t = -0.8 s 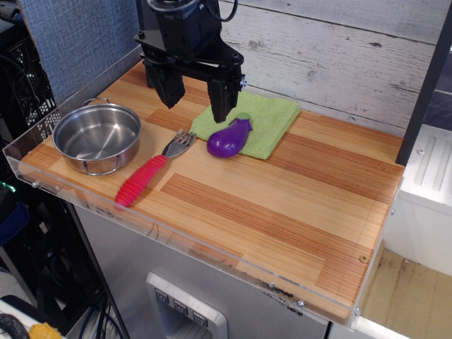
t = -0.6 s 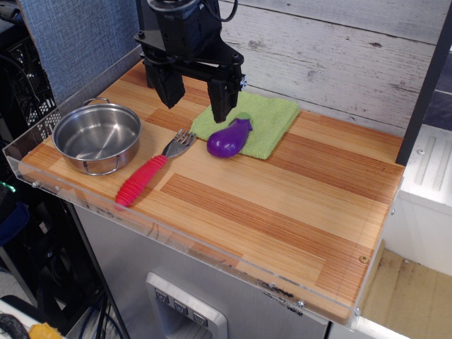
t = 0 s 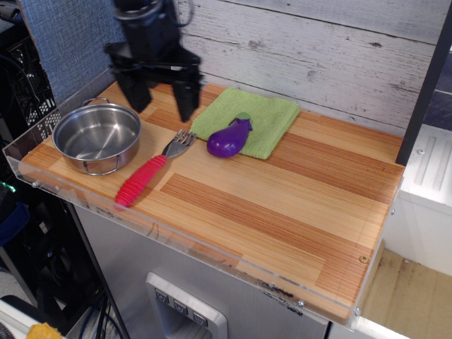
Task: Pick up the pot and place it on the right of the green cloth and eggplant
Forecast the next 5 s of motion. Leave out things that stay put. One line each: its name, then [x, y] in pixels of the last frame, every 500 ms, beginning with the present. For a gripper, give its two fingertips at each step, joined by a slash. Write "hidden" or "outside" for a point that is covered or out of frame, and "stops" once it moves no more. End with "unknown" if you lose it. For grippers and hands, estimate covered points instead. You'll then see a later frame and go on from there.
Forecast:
small steel pot with two handles: [97, 138] [98, 138] [101, 137] [105, 136] [111, 129] [123, 99] [214, 101] [280, 128] [300, 155] [304, 159] [312, 162]
black robot gripper: [140, 110]/[186, 119] [121, 115]/[162, 124] [128, 130]/[162, 139] [134, 142]/[160, 150] [138, 143]/[149, 147] [152, 103]/[163, 107] [244, 106]/[254, 110] [311, 136]/[321, 140] [332, 168]/[343, 172] [336, 176]/[348, 181] [343, 182]/[355, 186]

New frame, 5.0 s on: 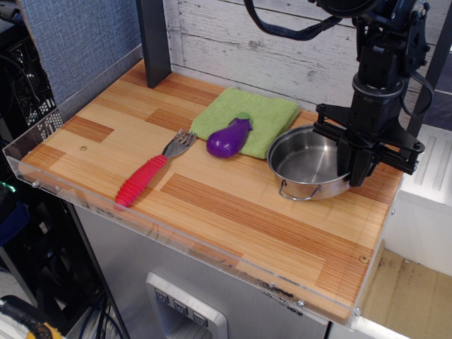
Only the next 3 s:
small steel pot with two handles: [312, 162] [319, 166] [323, 169] stops
black robot gripper: [343, 182]/[355, 186] [334, 153]/[372, 167] [299, 88]/[360, 105] [214, 63]/[269, 74] [194, 62]/[246, 73] [191, 66]/[241, 78] [191, 66]/[241, 78]

